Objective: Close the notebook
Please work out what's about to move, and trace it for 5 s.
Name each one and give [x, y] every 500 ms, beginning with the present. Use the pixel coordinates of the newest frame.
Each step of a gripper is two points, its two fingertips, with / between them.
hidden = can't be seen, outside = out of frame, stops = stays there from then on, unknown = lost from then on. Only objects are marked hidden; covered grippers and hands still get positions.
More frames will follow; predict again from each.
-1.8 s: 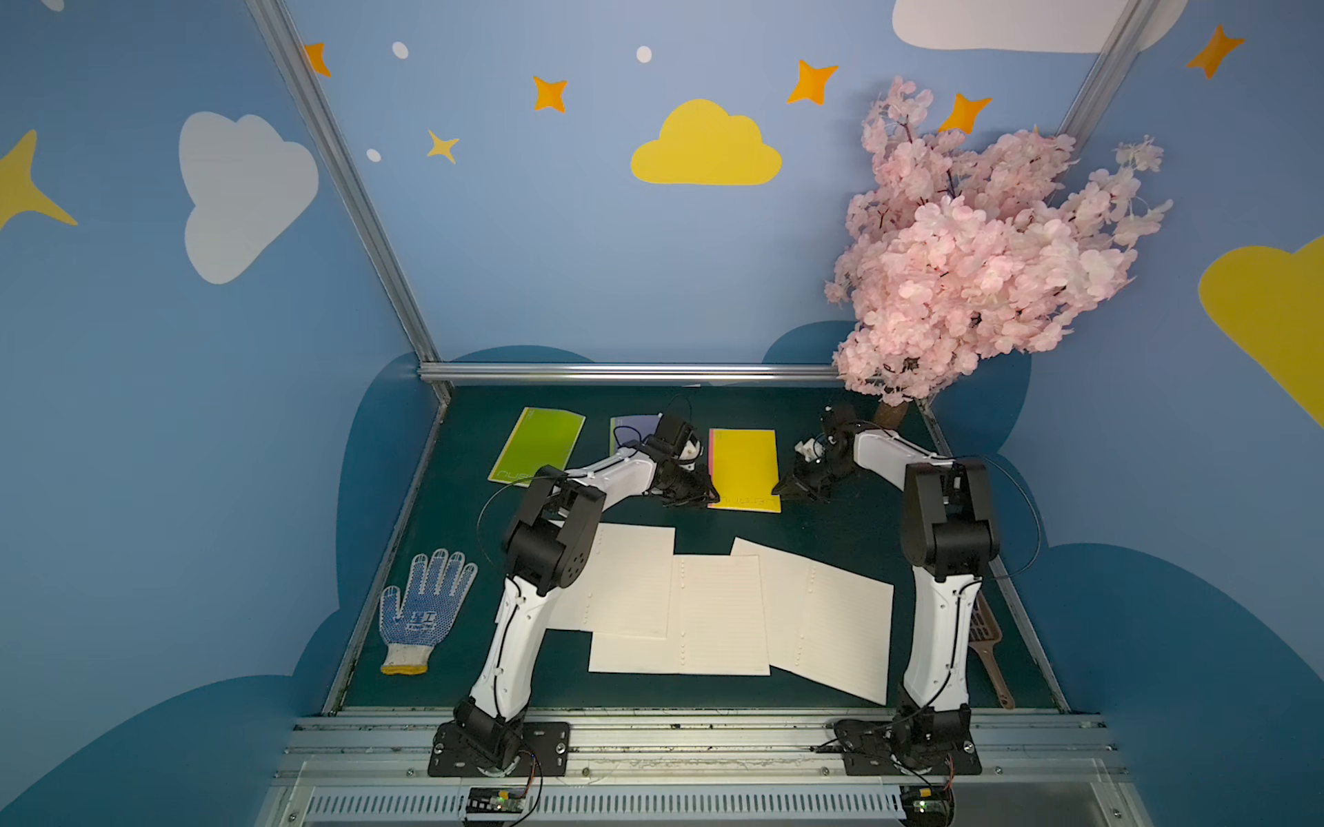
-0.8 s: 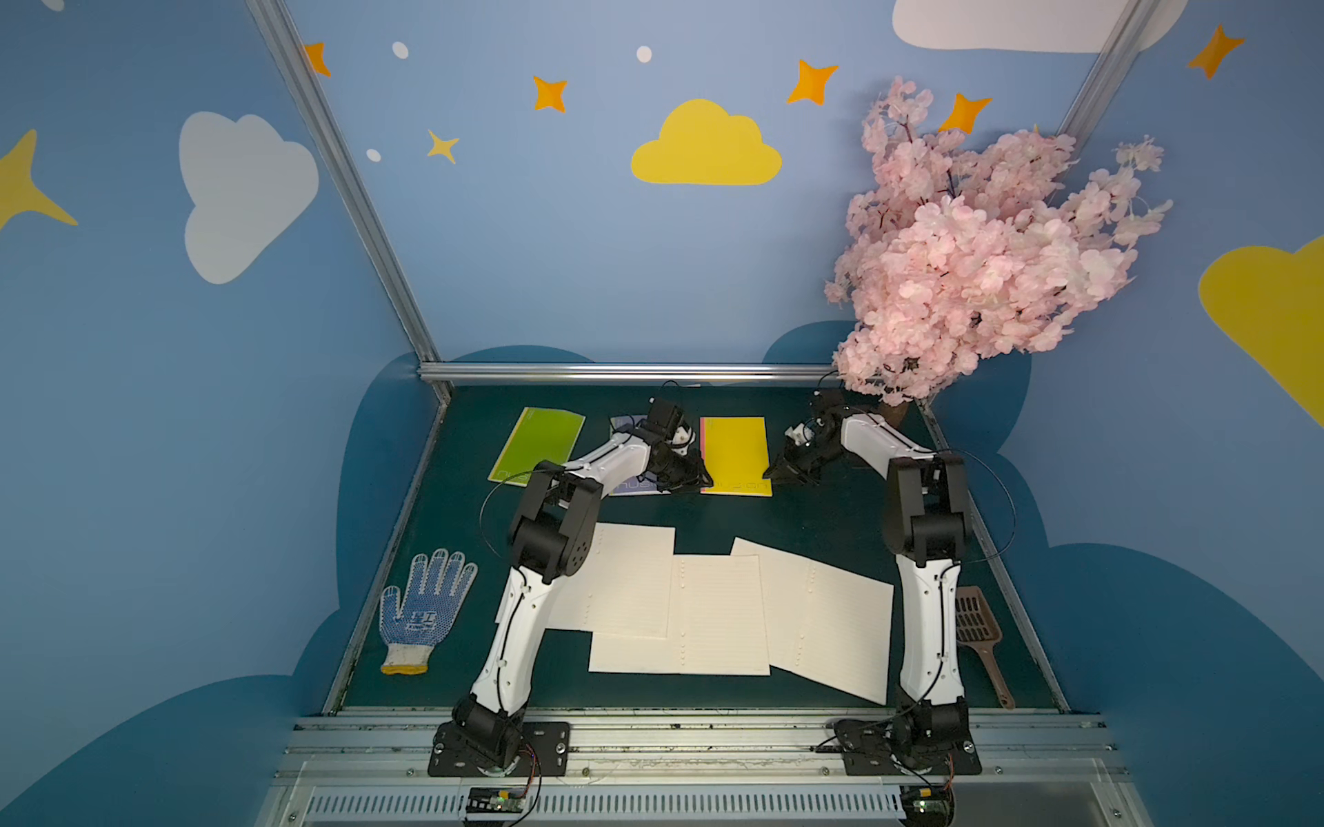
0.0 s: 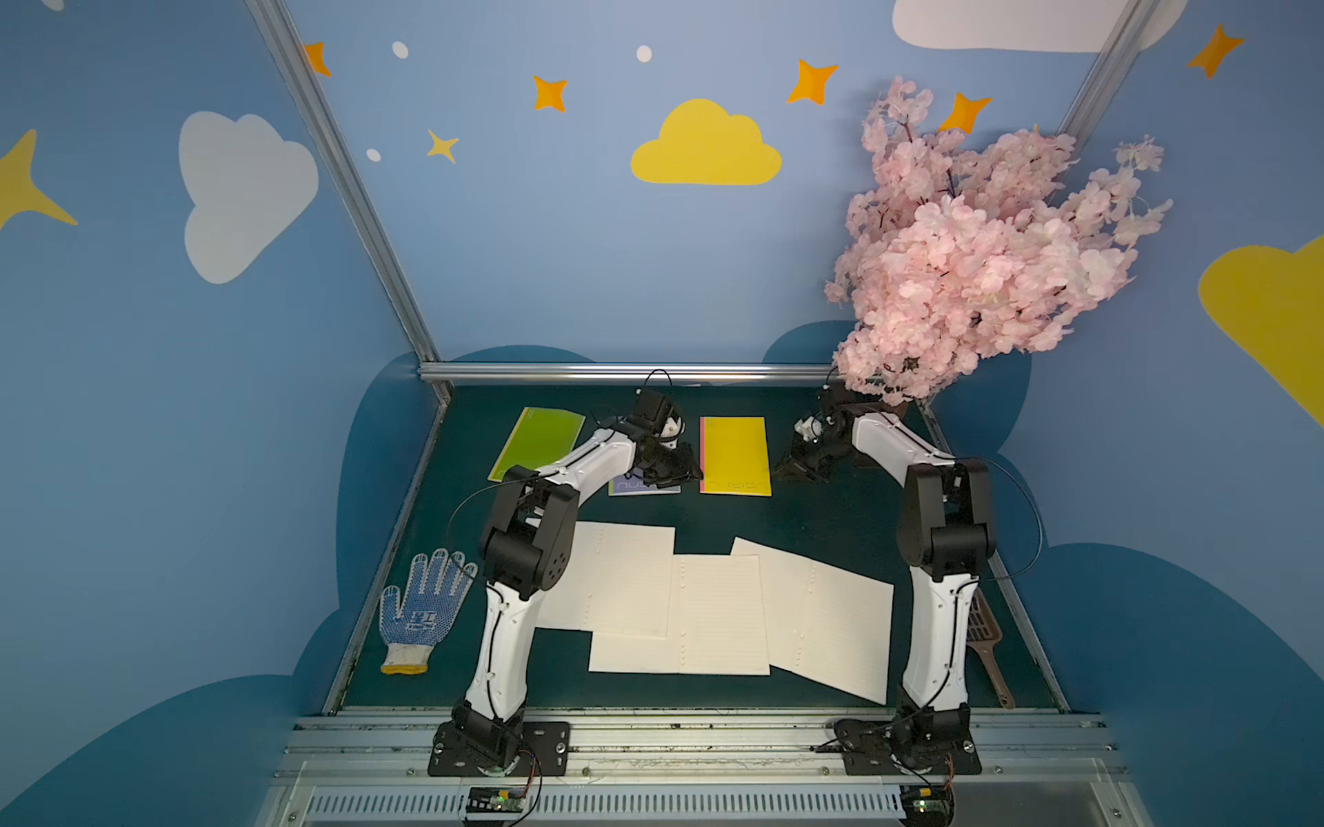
robot's left gripper: [688, 479]/[702, 475] [658, 499]/[674, 495] [628, 541]/[644, 537] [621, 561]/[636, 557] [620, 568]/[634, 563] [621, 571]/[635, 566] [626, 568]/[639, 564] stops
robot's right gripper: [771, 472]/[778, 477] [756, 494]/[764, 499] [711, 515]/[720, 519] [688, 520]/[698, 523] [675, 536]/[686, 539] [669, 541]/[681, 544] [667, 543]/[679, 545] [662, 543]/[674, 546] stops

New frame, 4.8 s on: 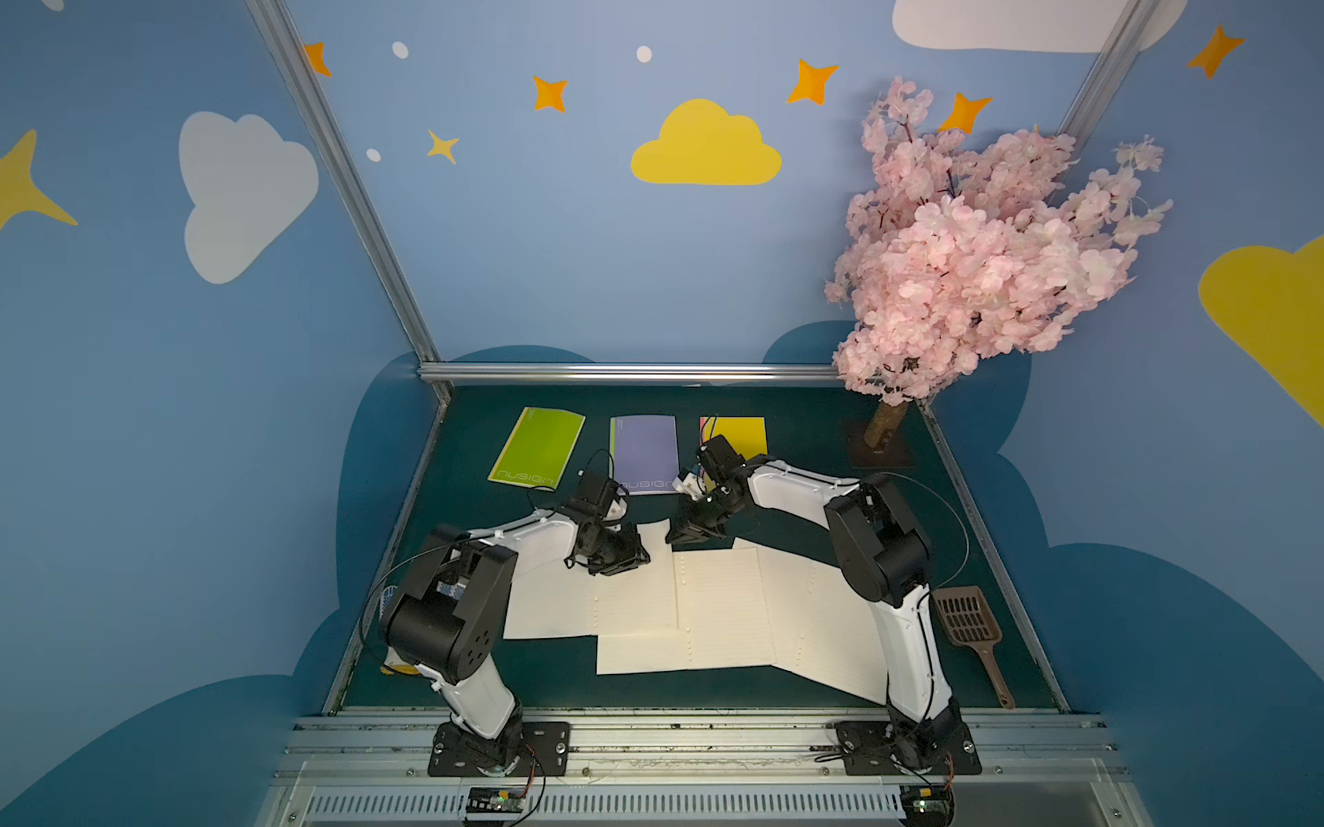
yellow notebook with pink spine: [594, 579] [605, 569] [615, 561] [623, 554] [627, 552] stops
purple notebook with green spine: [683, 610] [689, 608] [698, 605] [706, 602] [710, 600] [714, 600] stops
robot's left gripper: [638, 564]/[649, 560] [621, 557]/[634, 552] [608, 552]/[621, 547] [595, 558]/[610, 551] [568, 560]/[586, 551] [554, 565]/[575, 555] [545, 580]/[567, 569] [541, 586]/[565, 574] [544, 585]/[568, 573] [547, 584]/[570, 573] [558, 579]/[580, 566]
robot's right gripper: [666, 541]/[666, 541] [672, 527]/[672, 527] [688, 519]/[688, 519] [694, 511]/[694, 511] [703, 508]/[703, 508] [704, 517]/[705, 517] stops

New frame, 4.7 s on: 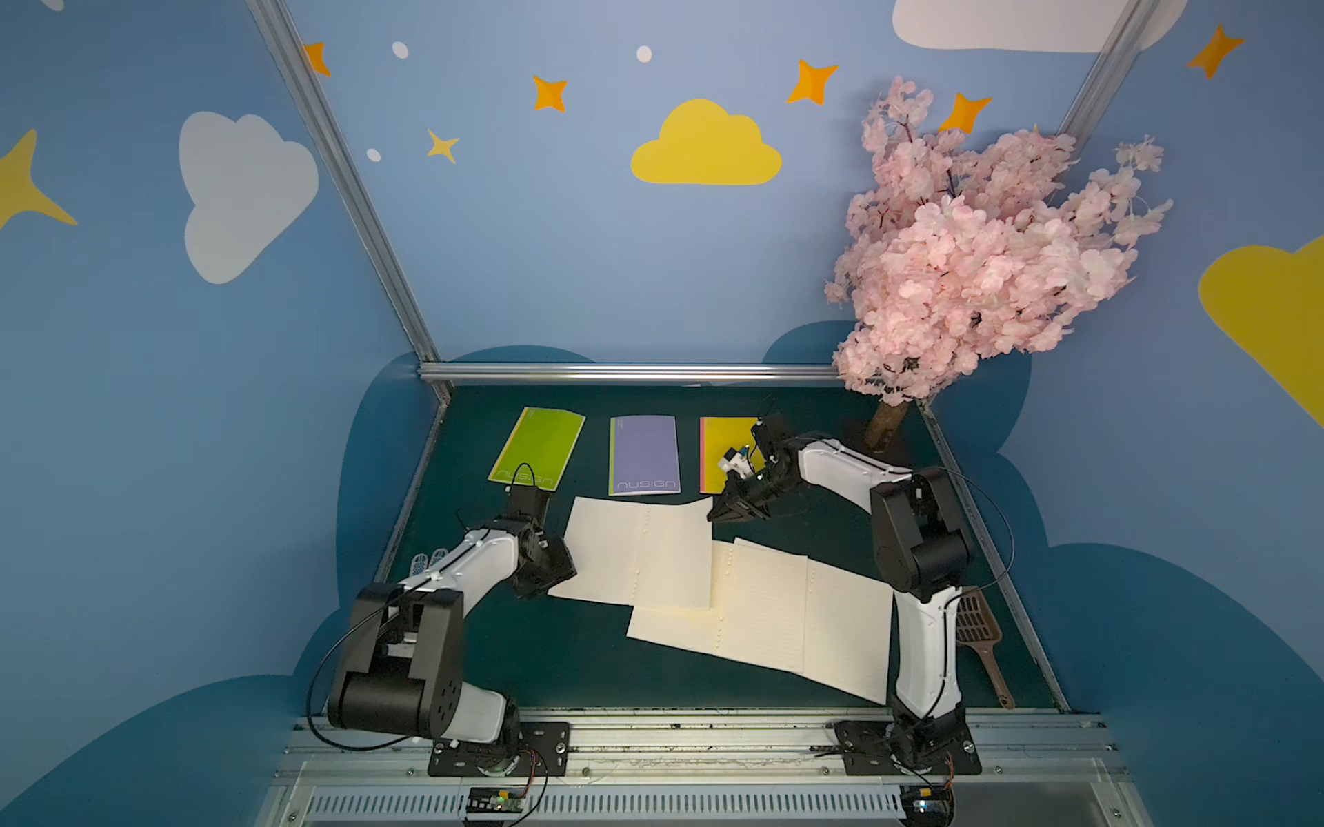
yellow notebook with pink spine: [637, 552] [637, 554] [638, 553] [643, 552] [653, 553] [662, 554] stops
robot's left gripper: [552, 584]/[574, 572] [566, 574]/[586, 561] [574, 561]/[593, 550] [585, 550]/[603, 539] [606, 544]/[625, 535] [635, 545]/[654, 539] [640, 542]/[659, 537] [651, 539]/[669, 534] [641, 544]/[661, 539] [622, 558]/[645, 551] [642, 545]/[669, 540]
robot's right gripper: [708, 520]/[708, 520] [707, 523]/[707, 523] [703, 527]/[703, 527] [702, 526]/[702, 527] [699, 525]/[700, 526] [696, 522]/[701, 526] [702, 508]/[711, 514] [708, 519]/[718, 525] [707, 525]/[719, 531] [698, 539]/[708, 544] [718, 556]/[721, 557]

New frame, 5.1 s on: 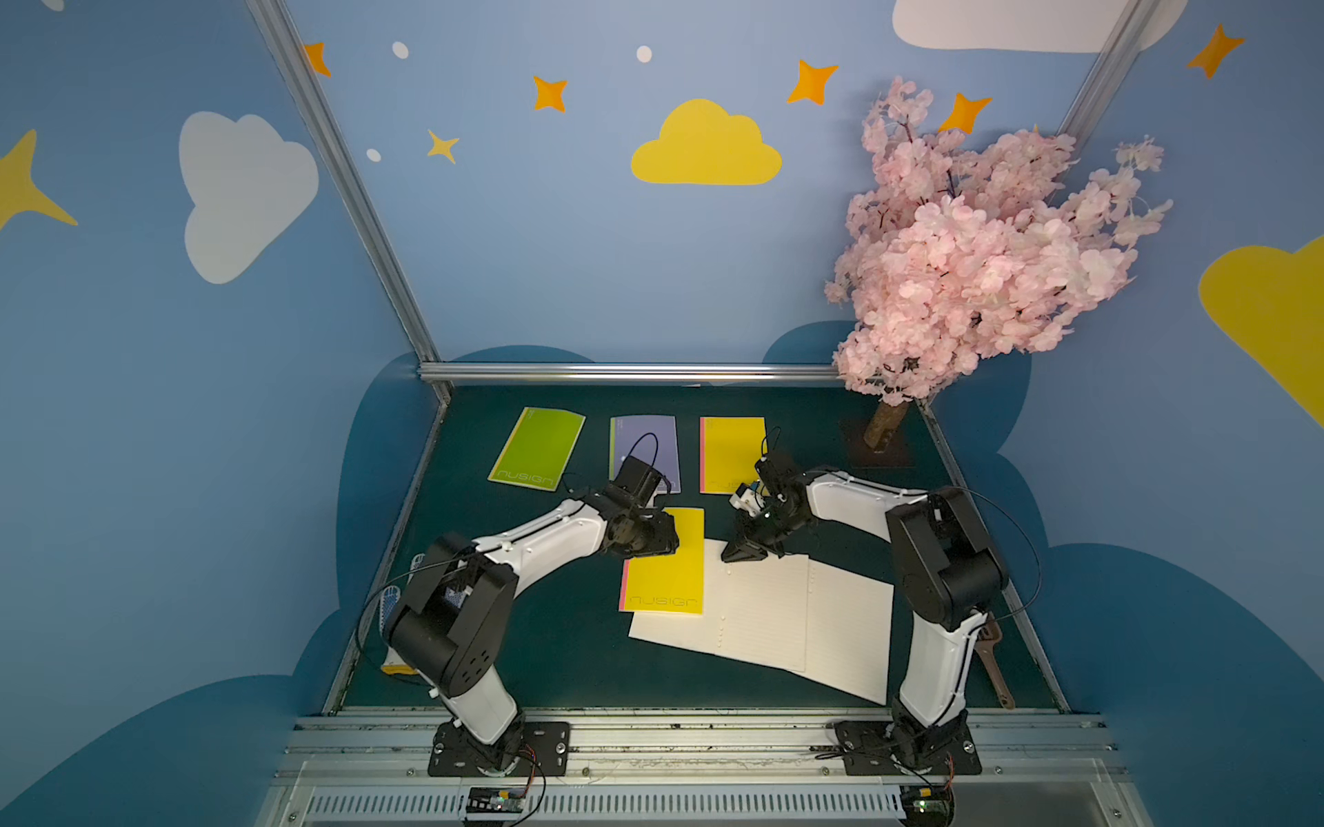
yellow notebook with pink spine: [664, 558] [664, 558] [663, 559] [658, 560] [642, 562] [621, 565] [598, 570] [578, 571] [558, 571] stops
robot's left gripper: [649, 546]/[677, 542] [669, 548]/[700, 550] [676, 556]/[710, 562] [664, 559]/[698, 565] [651, 561]/[685, 564] [621, 566]/[655, 567] [599, 570]/[634, 569] [576, 572]/[610, 571] [558, 574]/[593, 571] [573, 562]/[607, 558] [619, 564]/[651, 559]
robot's right gripper: [723, 557]/[725, 558] [737, 569]/[738, 569] [739, 569]/[739, 569] [739, 569]/[739, 569] [739, 569]/[740, 569] [739, 570]/[739, 570] [738, 570]/[739, 570] [738, 570]/[739, 570] [738, 570]/[739, 570] [738, 569]/[740, 569] [748, 550]/[756, 552]

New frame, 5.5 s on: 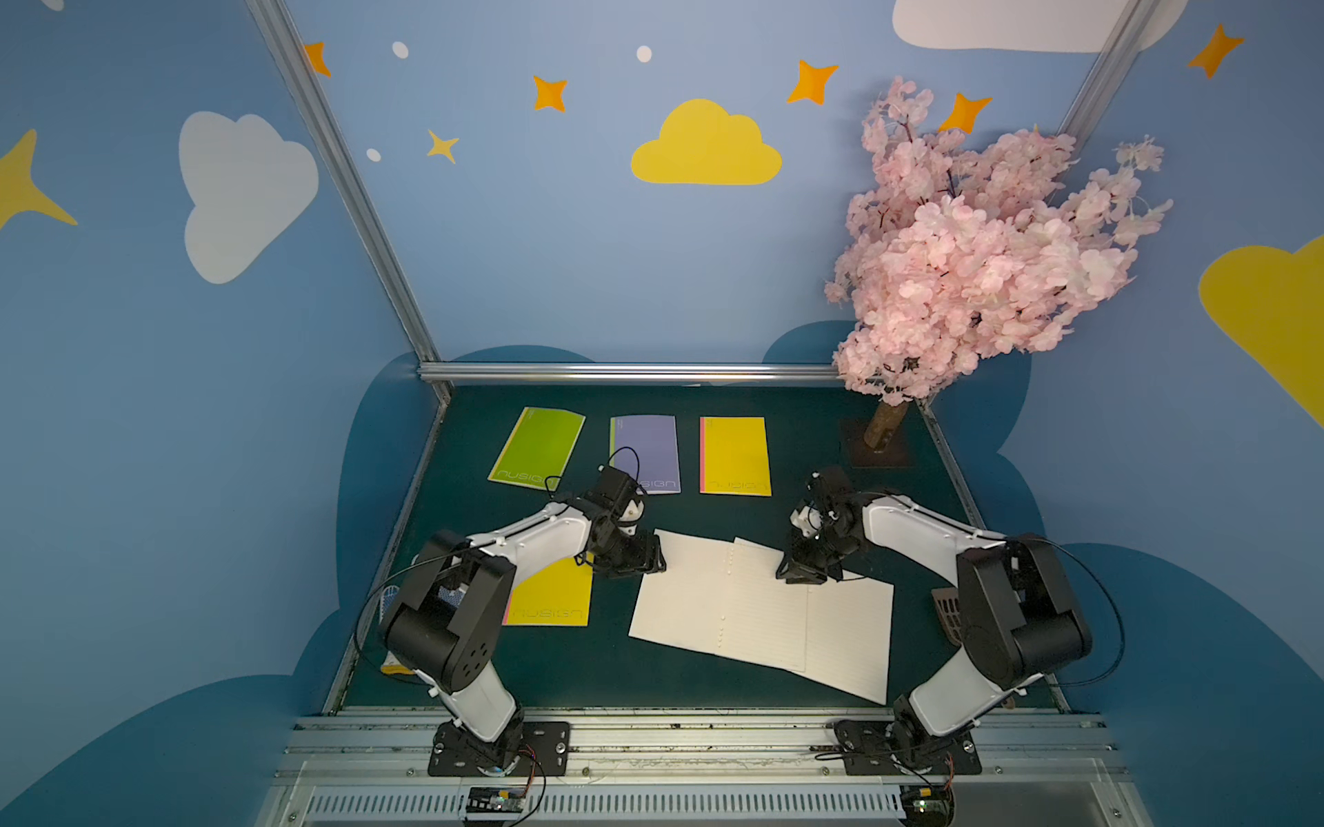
purple notebook with green spine: [722, 600] [722, 600] [722, 600] [722, 600] [722, 598] [720, 596] [716, 594] [716, 593] [711, 591] [685, 587] [666, 581]
robot's left gripper: [634, 571]/[664, 567] [638, 574]/[668, 570] [643, 571]/[672, 568] [647, 570]/[674, 567] [650, 570]/[676, 567] [655, 557]/[680, 554] [653, 560]/[678, 558] [659, 561]/[668, 560] [654, 565]/[655, 565] [629, 560]/[630, 560] [604, 550]/[605, 550]
robot's right gripper: [778, 575]/[787, 579] [792, 584]/[806, 590] [795, 593]/[809, 599] [795, 598]/[808, 603] [794, 598]/[807, 603] [786, 590]/[798, 594] [777, 584]/[788, 588] stops

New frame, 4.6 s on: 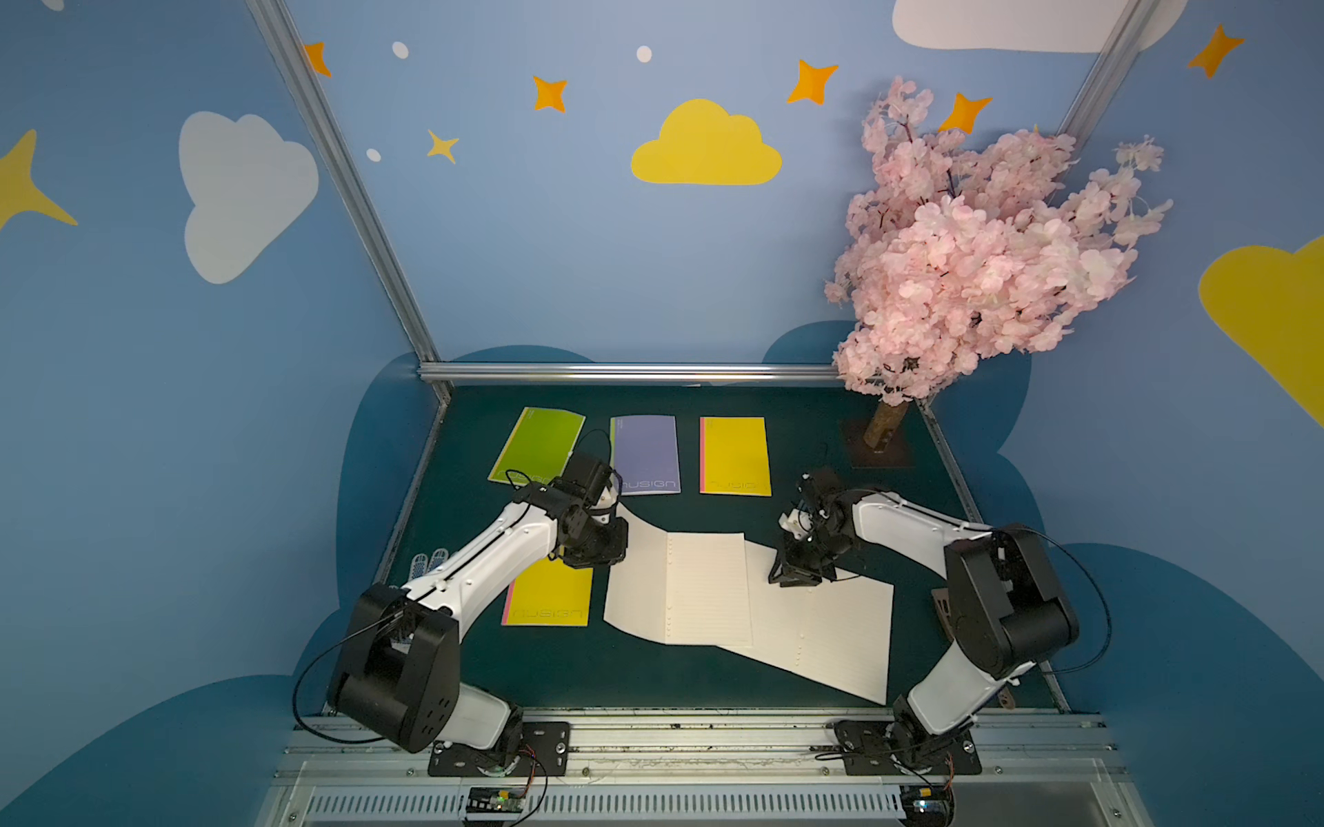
robot's left gripper: [622, 557]/[622, 557] [602, 548]/[603, 548] [607, 545]/[618, 544] [621, 542]/[635, 539] [649, 538]/[664, 535] [674, 540]/[691, 536] [691, 551]/[713, 551] [686, 566]/[718, 567] [682, 572]/[721, 577] stops

